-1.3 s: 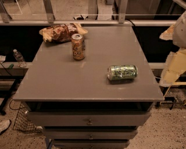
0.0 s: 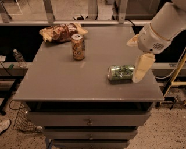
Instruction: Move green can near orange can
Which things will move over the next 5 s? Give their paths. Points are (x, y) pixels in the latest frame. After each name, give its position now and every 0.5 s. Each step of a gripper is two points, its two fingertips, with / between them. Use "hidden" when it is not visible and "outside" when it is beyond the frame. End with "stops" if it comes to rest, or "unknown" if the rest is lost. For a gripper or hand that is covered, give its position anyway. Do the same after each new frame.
green can: (122, 72) (122, 72) (122, 72) (122, 72) (122, 72) (122, 63) (123, 55) (113, 54) (104, 54) (98, 56) (98, 56)
robot gripper: (135, 81)/(127, 44) (130, 85)/(122, 50) (128, 88)/(119, 55) (124, 86)/(118, 62) (120, 81)/(117, 65) (121, 72)/(117, 55) (121, 64)/(118, 47) (113, 62)/(109, 46) (104, 62)/(99, 47) (99, 63)/(93, 48) (99, 63)/(93, 49)

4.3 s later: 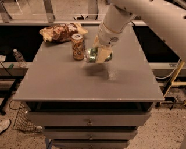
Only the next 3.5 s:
green can: (98, 55) (98, 56) (98, 57) (98, 57) (97, 57) (97, 59) stops
robot gripper: (99, 63)/(93, 48) (99, 63)/(93, 48) (99, 63)/(94, 49) (98, 64)/(93, 49) (98, 64)/(93, 49) (99, 66)/(93, 49) (101, 70)/(92, 47) (112, 68)/(103, 42)

